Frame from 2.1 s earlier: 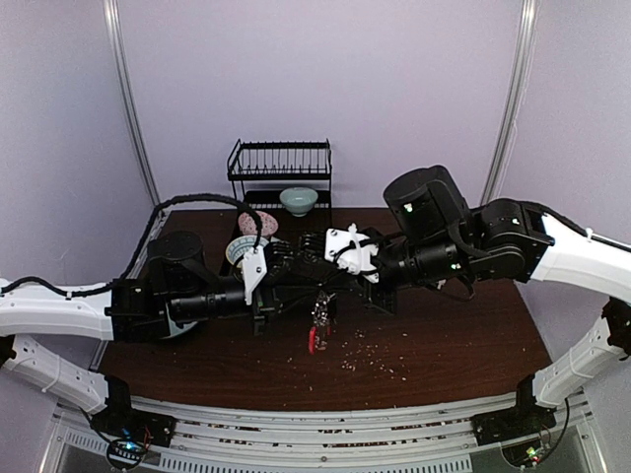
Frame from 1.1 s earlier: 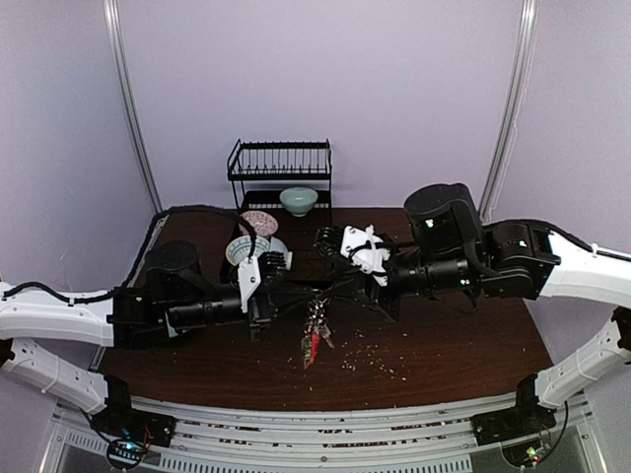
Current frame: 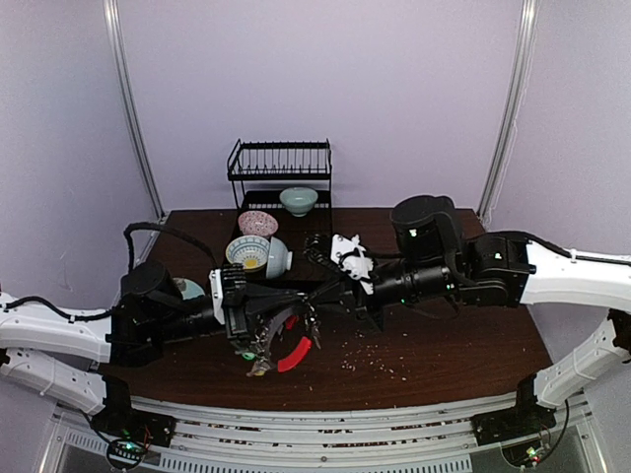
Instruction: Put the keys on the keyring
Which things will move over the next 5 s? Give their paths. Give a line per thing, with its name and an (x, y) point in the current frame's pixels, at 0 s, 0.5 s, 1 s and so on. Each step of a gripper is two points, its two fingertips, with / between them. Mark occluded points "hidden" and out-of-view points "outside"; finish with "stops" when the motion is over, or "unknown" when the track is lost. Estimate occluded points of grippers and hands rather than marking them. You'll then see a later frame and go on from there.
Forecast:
red-handled keyring with keys: (283, 338) (286, 323) (309, 313) (304, 314) (302, 317) (292, 319) (293, 322) (305, 322) (317, 321) (319, 319) (303, 329)
robot's left gripper: (299, 295)/(299, 295) (297, 278)/(297, 278) (292, 273)/(292, 273) (288, 271)/(288, 271) (290, 276)/(290, 276) (290, 276)/(290, 276) (289, 275)/(289, 275) (290, 272)/(297, 289) (300, 276)/(305, 291) (307, 284)/(309, 292) (299, 290)/(299, 290)
robot's right gripper: (307, 304)/(307, 304) (299, 300)/(301, 287) (304, 312)/(307, 296) (337, 271)/(341, 254) (294, 275)/(295, 268) (297, 274)/(299, 264) (296, 274)/(296, 274) (313, 280)/(313, 280) (315, 278)/(315, 278) (314, 284)/(314, 284) (313, 287)/(314, 275)

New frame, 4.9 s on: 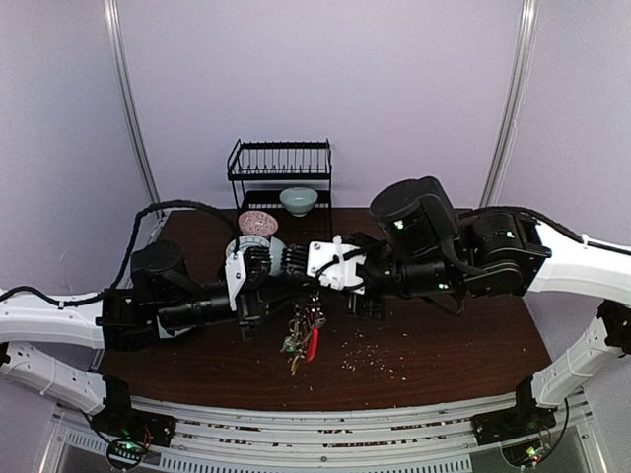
red-handled keyring with keys: (305, 329) (296, 328) (303, 322) (297, 333) (283, 329) (304, 320) (296, 322) (284, 323) (297, 323) (310, 322) (300, 325)
robot's left gripper: (304, 287)/(304, 287) (296, 287)/(296, 287) (294, 287)/(294, 287) (290, 294)/(290, 294) (291, 287)/(291, 287) (282, 276)/(282, 276) (282, 277)/(282, 277) (283, 280)/(283, 280) (281, 272)/(287, 292) (290, 279)/(294, 293) (295, 288)/(295, 288)
robot's right gripper: (312, 286)/(313, 281) (318, 290)/(322, 273) (307, 286)/(309, 277) (300, 297)/(300, 297) (295, 299)/(295, 290) (317, 288)/(320, 272) (296, 283)/(297, 271) (291, 281)/(291, 281) (302, 277)/(302, 277) (306, 282)/(306, 282) (303, 287)/(303, 287)

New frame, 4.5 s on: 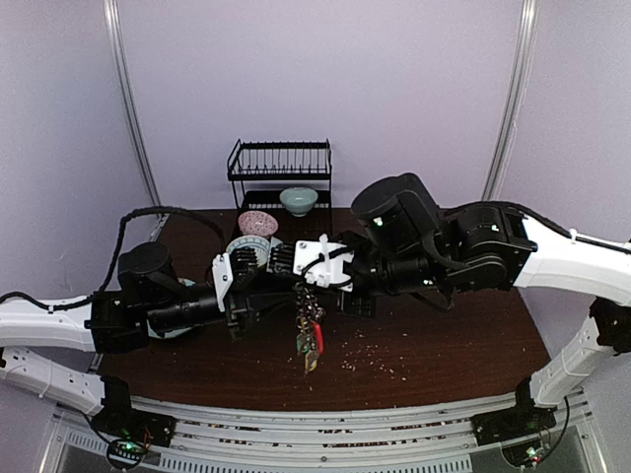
red-handled keyring with keys: (310, 324) (299, 325) (290, 325) (290, 324) (282, 311) (291, 299) (284, 293) (290, 279) (293, 275) (292, 282) (301, 280)
robot's left gripper: (291, 280)/(295, 294) (295, 288)/(295, 288) (288, 290)/(288, 290) (286, 284)/(286, 284) (280, 271)/(280, 271) (275, 266)/(275, 266) (273, 263)/(273, 263) (271, 258)/(271, 258) (270, 257)/(270, 257) (267, 257)/(267, 257) (247, 249)/(266, 262)
robot's right gripper: (306, 282)/(306, 282) (303, 287)/(303, 287) (301, 308)/(304, 295) (292, 298)/(292, 297) (286, 293)/(286, 292) (325, 300)/(332, 282) (280, 317)/(302, 287) (297, 289)/(320, 270) (305, 289)/(328, 271) (303, 291)/(304, 291) (320, 283)/(320, 282)

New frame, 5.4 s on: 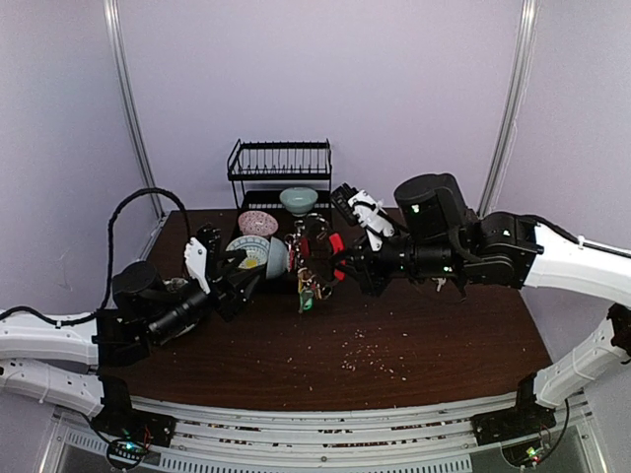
red-handled keyring with keys: (315, 256) (319, 235) (316, 228) (313, 228) (312, 232) (310, 236) (299, 313) (298, 343) (301, 348) (302, 355) (301, 357)
robot's left gripper: (246, 253)/(264, 269) (305, 306)/(310, 316) (308, 282)/(315, 291) (299, 266)/(307, 274) (300, 266)/(306, 273) (302, 273)/(302, 273) (298, 285)/(298, 285) (297, 314)/(297, 314) (294, 320)/(294, 320) stops
robot's right gripper: (334, 258)/(335, 257) (329, 242)/(330, 242) (325, 237)/(326, 237) (321, 238)/(322, 238) (320, 237)/(321, 237) (321, 241)/(323, 241) (355, 248)/(375, 242) (326, 301)/(328, 291) (297, 320)/(295, 308) stops

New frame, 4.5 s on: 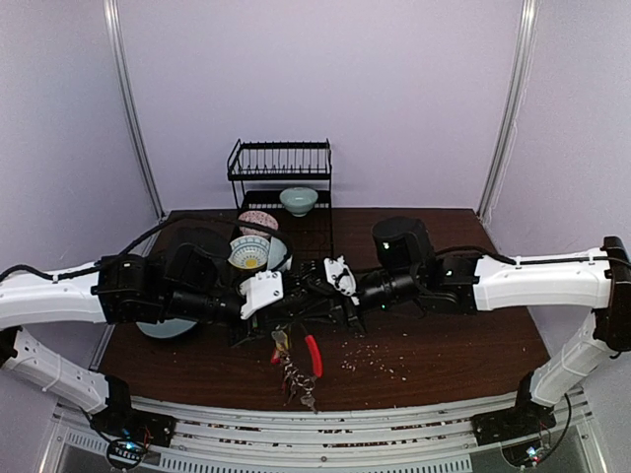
red-handled keyring with keys: (299, 359) (302, 357) (305, 355) (308, 354) (307, 355) (306, 355) (309, 355) (336, 334) (354, 311) (345, 328) (338, 340)
robot's left gripper: (292, 318)/(292, 318) (289, 319)/(289, 319) (288, 321)/(288, 321) (294, 332)/(294, 332) (294, 340)/(294, 340) (292, 341)/(292, 341) (303, 335)/(303, 335) (328, 302)/(328, 302) (344, 302)/(344, 302) (314, 364)/(314, 364) (310, 366)/(311, 369)
robot's right gripper: (295, 318)/(295, 314) (293, 316)/(293, 313) (297, 328)/(297, 305) (298, 335)/(300, 326) (300, 345)/(299, 337) (299, 339)/(299, 339) (312, 343)/(313, 331) (377, 300)/(385, 295) (400, 288)/(409, 284) (380, 310)/(389, 304) (362, 334)/(367, 323)

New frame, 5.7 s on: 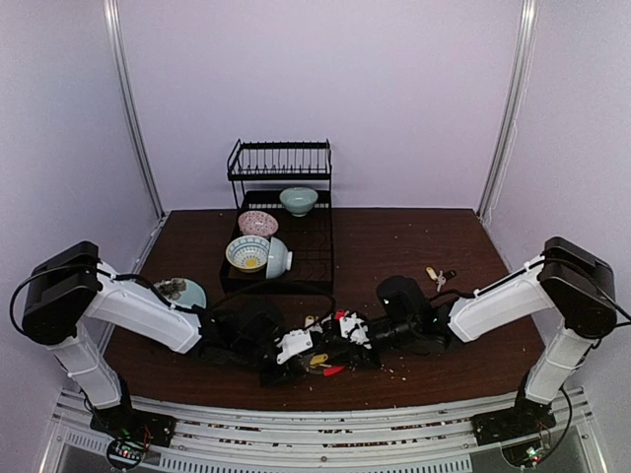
red-handled keyring with keys: (327, 350) (319, 348) (318, 347) (316, 347) (315, 349) (315, 350) (314, 350) (316, 349) (316, 346) (312, 340) (308, 335)
robot's left gripper: (302, 371)/(302, 371) (299, 369)/(299, 369) (294, 368)/(294, 368) (299, 363)/(299, 363) (295, 365)/(295, 365) (295, 360)/(295, 360) (297, 359)/(297, 359) (296, 360)/(296, 360) (295, 347)/(298, 359) (277, 327)/(281, 340) (283, 303)/(287, 312)
robot's right gripper: (326, 362)/(325, 349) (313, 368)/(311, 357) (303, 363)/(301, 353) (305, 364)/(304, 354) (302, 360)/(302, 356) (299, 359)/(298, 353) (301, 356)/(300, 350) (301, 354)/(301, 354) (302, 344)/(302, 344) (305, 325)/(305, 325) (306, 297)/(306, 297)

